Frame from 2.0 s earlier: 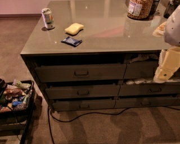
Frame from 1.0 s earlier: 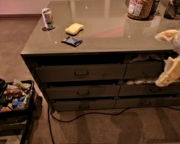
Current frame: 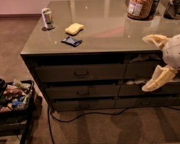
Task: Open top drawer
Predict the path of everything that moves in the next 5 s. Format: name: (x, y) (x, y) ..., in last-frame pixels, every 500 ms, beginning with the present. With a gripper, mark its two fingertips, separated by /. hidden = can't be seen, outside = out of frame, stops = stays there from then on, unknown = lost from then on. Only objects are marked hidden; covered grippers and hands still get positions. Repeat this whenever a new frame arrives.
robot gripper: (144, 39)/(143, 89) (134, 45)/(135, 92) (127, 51)/(126, 94) (122, 55)/(119, 95) (116, 57)/(114, 95) (110, 58)/(108, 94) (105, 58)/(103, 93) (103, 61)/(103, 93) (103, 62)/(102, 94) (103, 60)/(102, 91) (103, 55)/(102, 86)

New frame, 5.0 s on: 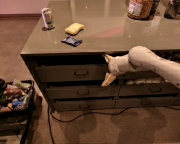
robot gripper: (103, 55)/(102, 86) (104, 55)/(104, 83) (103, 55)/(103, 83) (104, 58)/(103, 86) (104, 63)/(101, 91) (103, 61)/(101, 89) (101, 60)/(99, 87) (101, 59)/(99, 86) (103, 58)/(100, 85) (102, 60)/(99, 82) (100, 62)/(99, 80)

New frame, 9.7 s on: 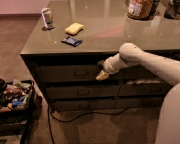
robot gripper: (98, 64)/(96, 79) (98, 64)/(96, 78) (98, 64)/(96, 77) (98, 64)/(96, 77) (98, 64)/(96, 76) (98, 64)/(96, 77) (97, 68)/(95, 78) (97, 70)/(96, 80) (98, 66)/(97, 86) (100, 60)/(98, 85) (99, 57)/(96, 83)

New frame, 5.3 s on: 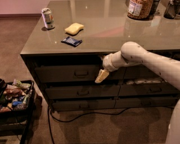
robot gripper: (99, 56)/(96, 82) (97, 60)/(95, 86) (95, 62)/(94, 84) (95, 63)/(93, 79) (94, 64)/(93, 75) (94, 64)/(93, 73) (94, 64)/(93, 72) (94, 64)/(93, 72) (94, 64)/(93, 72) stops

